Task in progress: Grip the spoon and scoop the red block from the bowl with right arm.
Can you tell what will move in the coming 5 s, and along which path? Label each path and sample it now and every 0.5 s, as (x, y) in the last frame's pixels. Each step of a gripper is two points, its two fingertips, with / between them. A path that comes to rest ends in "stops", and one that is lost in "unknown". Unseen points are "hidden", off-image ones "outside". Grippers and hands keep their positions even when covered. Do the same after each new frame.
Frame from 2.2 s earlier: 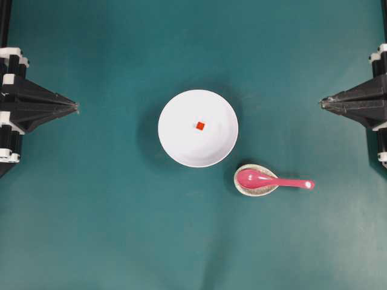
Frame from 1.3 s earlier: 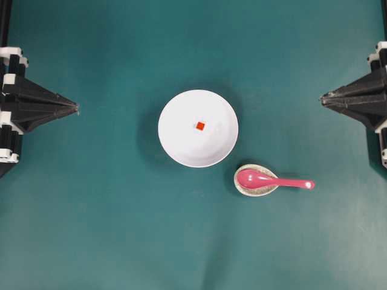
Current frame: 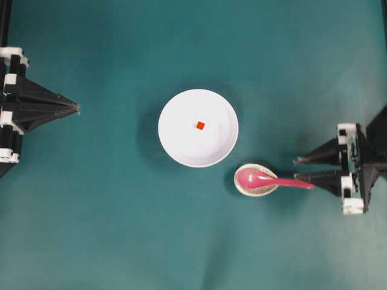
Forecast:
robot's right gripper: (302, 185)/(300, 155) (300, 196)/(299, 165) (298, 200)/(297, 170) (297, 196)/(298, 167) (297, 196)/(299, 167) (298, 191)/(299, 171) (298, 193)/(298, 173) (299, 199)/(299, 171) (300, 198)/(300, 169) (304, 195)/(303, 165) (305, 195)/(304, 166)

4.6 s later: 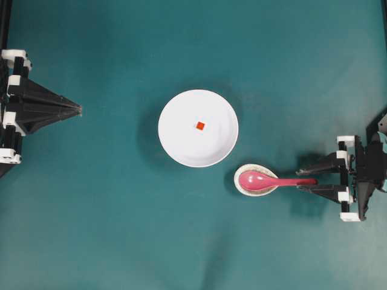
pink spoon: (275, 182) (274, 182) (273, 182) (272, 180) (250, 170) (221, 150) (200, 115) (208, 118) (218, 124) (221, 126) (209, 123)
small red block: (200, 126) (200, 126) (200, 126) (200, 126) (200, 126) (200, 126) (200, 126) (200, 126) (200, 126) (197, 126) (185, 128)
robot's right gripper: (304, 195)/(303, 165) (305, 194)/(304, 165) (306, 192)/(305, 167) (304, 193)/(304, 171) (284, 186)/(284, 162) (257, 163)/(257, 136) (237, 121)/(238, 100) (228, 122)/(235, 105) (237, 129)/(245, 109) (237, 131)/(244, 111) (221, 127)/(229, 108)

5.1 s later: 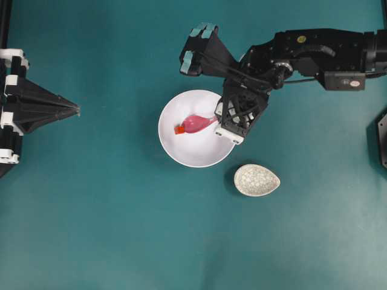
pink spoon: (203, 122) (200, 130) (192, 126) (199, 123) (205, 122) (214, 129) (209, 127) (198, 123) (187, 119) (183, 123) (193, 122)
small red block: (179, 129) (179, 130) (171, 126) (186, 128) (212, 137) (189, 129) (186, 128) (175, 124) (165, 119) (161, 123) (171, 121)
white bowl: (198, 128) (198, 128) (195, 128) (198, 128) (198, 128) (198, 128) (198, 128) (197, 127) (191, 124) (191, 121) (198, 121)
robot's right gripper: (219, 129)/(226, 109) (215, 137)/(222, 117) (207, 132)/(213, 111) (214, 129)/(221, 108) (220, 128)/(226, 108) (232, 135)/(240, 115) (222, 133)/(230, 113) (210, 131)/(218, 111) (199, 125)/(206, 105) (197, 132)/(204, 112) (213, 131)/(219, 110)

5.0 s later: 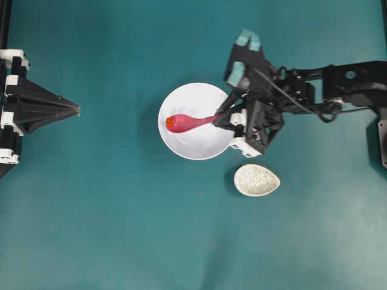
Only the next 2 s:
pink spoon: (192, 122) (208, 118) (209, 109) (211, 103) (212, 101)
small red block: (170, 121) (184, 115) (184, 105) (186, 99) (187, 98)
robot's left gripper: (67, 107)/(67, 113) (66, 106)/(66, 113) (63, 105)/(62, 112) (63, 113)/(63, 119) (63, 114)/(63, 120)
robot's right gripper: (212, 131)/(219, 111) (233, 129)/(238, 109) (238, 124)/(242, 105) (246, 113)/(250, 91) (246, 112)/(249, 90)

